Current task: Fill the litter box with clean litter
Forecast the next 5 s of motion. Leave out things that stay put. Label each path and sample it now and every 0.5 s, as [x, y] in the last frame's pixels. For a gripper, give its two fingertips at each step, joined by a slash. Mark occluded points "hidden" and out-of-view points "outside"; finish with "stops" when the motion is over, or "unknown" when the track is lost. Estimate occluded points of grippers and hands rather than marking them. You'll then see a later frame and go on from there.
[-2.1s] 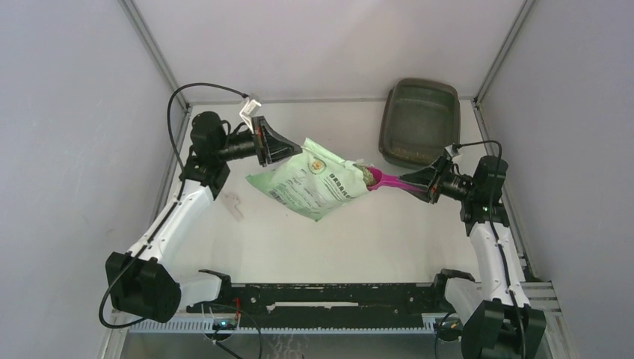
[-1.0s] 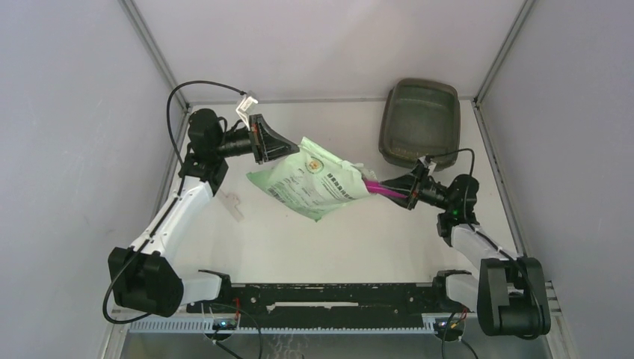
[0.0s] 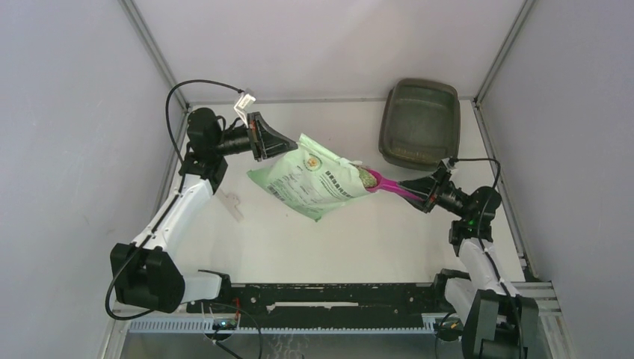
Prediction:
green litter bag: [310, 179] [310, 179] [309, 179] [316, 174] [324, 170] stops
magenta plastic scoop: [387, 185] [378, 182] [383, 181] [385, 177] [387, 172] [392, 160] [416, 132] [444, 111] [450, 109] [441, 110] [431, 112]
robot's left gripper: [297, 145]/[297, 145] [297, 144]/[297, 144] [297, 144]/[297, 144] [297, 143]/[297, 143] [300, 122]/[300, 122] [298, 121]/[298, 121] [296, 118]/[292, 128] [285, 110]/[297, 103] [289, 109]/[301, 96] [302, 106]/[314, 95] [311, 113]/[321, 105]
robot's right gripper: [398, 183]/[396, 187] [387, 178]/[385, 182] [393, 179]/[391, 183] [405, 187]/[403, 190] [410, 172]/[408, 176] [410, 167]/[408, 172] [438, 131]/[435, 135] [463, 108]/[463, 113] [446, 107]/[450, 111] [429, 107]/[436, 108] [435, 111]/[441, 113]

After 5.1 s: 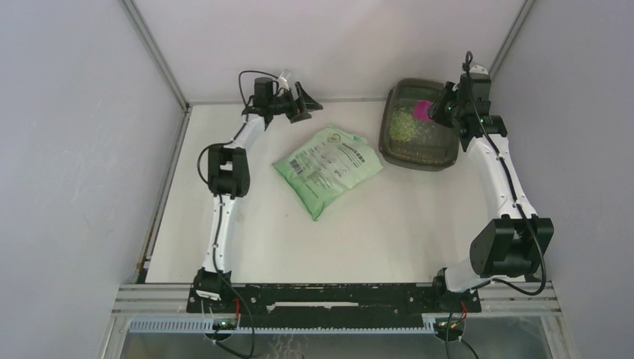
green litter bag: [327, 169] [327, 169] [327, 169] [327, 170] [323, 169] [318, 169] [314, 172] [314, 173] [313, 178] [307, 184] [302, 187]
magenta plastic scoop: [430, 112] [425, 123] [421, 125] [421, 125] [410, 126] [395, 137] [381, 162] [384, 177] [366, 186] [345, 190] [335, 192]
robot's left gripper: [313, 116]/[323, 107] [331, 128]/[341, 121] [327, 132]/[338, 125] [339, 133]/[343, 130] [335, 134]/[335, 134] [321, 131]/[321, 131] [314, 134]/[314, 134] [315, 135]/[315, 135] [317, 148]/[317, 148] [317, 154]/[317, 154] [317, 154]/[317, 154]
robot's right gripper: [432, 110]/[438, 113] [429, 123]/[434, 126] [426, 124]/[431, 127] [428, 125]/[433, 128] [426, 123]/[430, 126] [403, 138]/[407, 141] [393, 160]/[397, 162] [395, 174]/[400, 176] [368, 181]/[373, 183] [346, 188]/[352, 190] [332, 198]/[336, 199]

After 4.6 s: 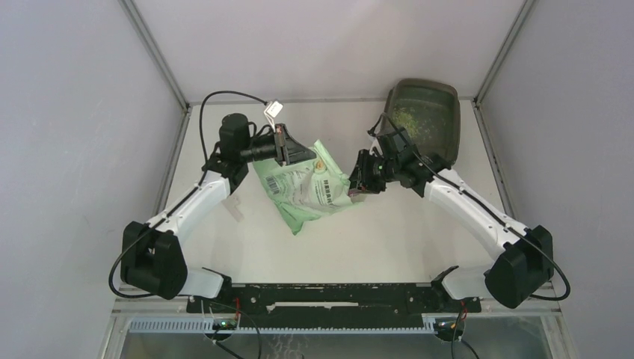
green litter bag: [305, 185] [301, 188] [302, 188] [309, 183] [318, 170] [328, 161] [357, 163] [359, 164] [356, 165] [340, 163] [324, 155]
magenta plastic scoop: [341, 190] [333, 193] [335, 190] [358, 189] [383, 185] [395, 176] [396, 167] [401, 169] [392, 163] [363, 150] [350, 141]
robot's left gripper: [317, 155]/[317, 155] [317, 153]/[317, 153] [319, 153]/[319, 153] [317, 145]/[317, 145] [311, 133]/[311, 133] [306, 126]/[306, 126] [289, 99]/[289, 99] [290, 104]/[290, 104] [303, 120]/[303, 120] [315, 145]/[315, 145] [307, 155]/[307, 155]
robot's right gripper: [344, 190]/[350, 191] [331, 199]/[334, 201] [334, 197]/[336, 200] [366, 183]/[367, 186] [393, 183]/[394, 186] [406, 175]/[405, 179] [406, 171]/[405, 176] [414, 171]/[413, 176] [409, 167]/[407, 172] [384, 153]/[382, 158] [358, 141]/[357, 146]

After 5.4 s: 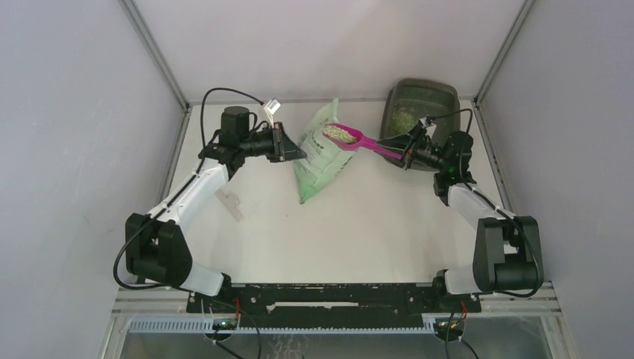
green litter bag: [324, 153] [335, 156] stops
magenta plastic scoop: [361, 142] [390, 159] [409, 158] [435, 132] [435, 128] [434, 125] [422, 134] [399, 152] [389, 158] [379, 161] [368, 161]
robot's left gripper: [306, 155]/[306, 155] [307, 155]/[307, 155] [309, 150]/[309, 150] [307, 151]/[309, 151] [312, 108]/[325, 102] [306, 134]/[321, 126] [288, 140]/[304, 131] [283, 148]/[299, 138] [283, 149]/[299, 140] [289, 150]/[295, 146] [288, 159]/[293, 156]
robot's right gripper: [375, 143]/[374, 147] [402, 159]/[401, 164] [425, 161]/[424, 166] [449, 135]/[448, 140] [448, 119]/[453, 123] [435, 130]/[442, 131] [422, 128]/[428, 130] [400, 156]/[406, 158] [395, 155]/[400, 157] [381, 155]/[385, 158] [367, 166]/[372, 168]

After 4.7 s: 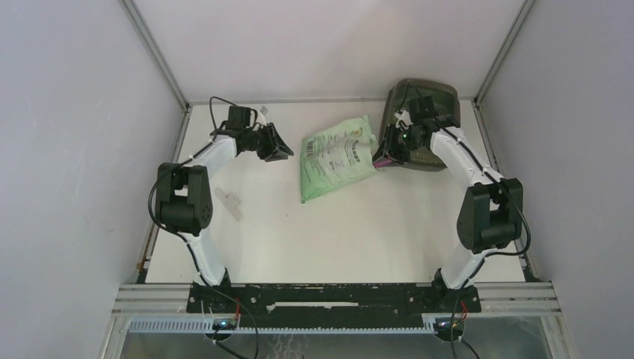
green litter bag: [337, 157] [334, 156] [331, 156] [322, 158] [318, 167] stops
magenta plastic scoop: [372, 163] [363, 160] [354, 156] [340, 156] [340, 169] [358, 180] [376, 186] [379, 186] [369, 181] [380, 182] [385, 188]
robot's left gripper: [288, 156]/[293, 153] [292, 168]/[296, 166] [296, 173]/[300, 171] [290, 173]/[300, 168] [279, 155]/[291, 149] stops
robot's right gripper: [372, 163]/[377, 165] [360, 164]/[365, 166] [347, 163]/[350, 165] [335, 162]/[338, 164] [336, 172]/[338, 175] [366, 178]/[367, 181] [385, 186]/[386, 189] [390, 187]/[390, 191] [373, 179]/[373, 182] [393, 182]/[391, 185] [399, 189]/[398, 192]

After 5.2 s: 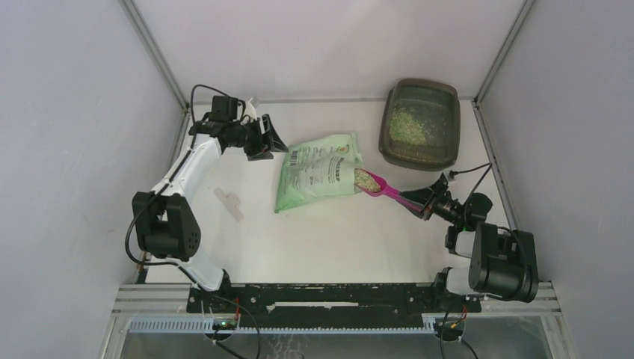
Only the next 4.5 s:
magenta plastic scoop: [386, 190] [389, 191] [401, 186] [418, 163] [441, 128] [456, 109] [450, 116] [443, 107] [393, 142] [385, 164]
robot's right gripper: [399, 192]/[398, 195] [404, 194]/[403, 197] [417, 190]/[415, 194] [430, 170]/[429, 174] [458, 132]/[457, 136] [459, 110]/[461, 115] [455, 120]/[460, 124] [429, 103]/[436, 104] [415, 126]/[422, 127] [381, 181]/[387, 181]

